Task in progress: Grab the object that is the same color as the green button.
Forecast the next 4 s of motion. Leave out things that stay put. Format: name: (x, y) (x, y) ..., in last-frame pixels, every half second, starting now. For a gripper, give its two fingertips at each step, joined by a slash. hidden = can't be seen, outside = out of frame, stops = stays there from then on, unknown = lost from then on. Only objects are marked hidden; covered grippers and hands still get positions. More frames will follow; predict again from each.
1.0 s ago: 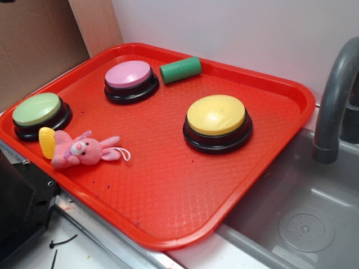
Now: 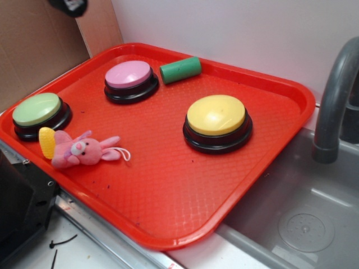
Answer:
green cylinder: (181, 70) (181, 70) (181, 70) (181, 70) (181, 70) (179, 71) (176, 71) (156, 23) (104, 6)
robot's right gripper: outside/(82, 10) (130, 12)/(157, 30) (158, 37)/(186, 53) (176, 53)/(201, 70) (179, 62)/(200, 77) (181, 64)/(197, 76) (183, 63)/(200, 75) (163, 24)/(186, 33) (112, 10)/(136, 16)

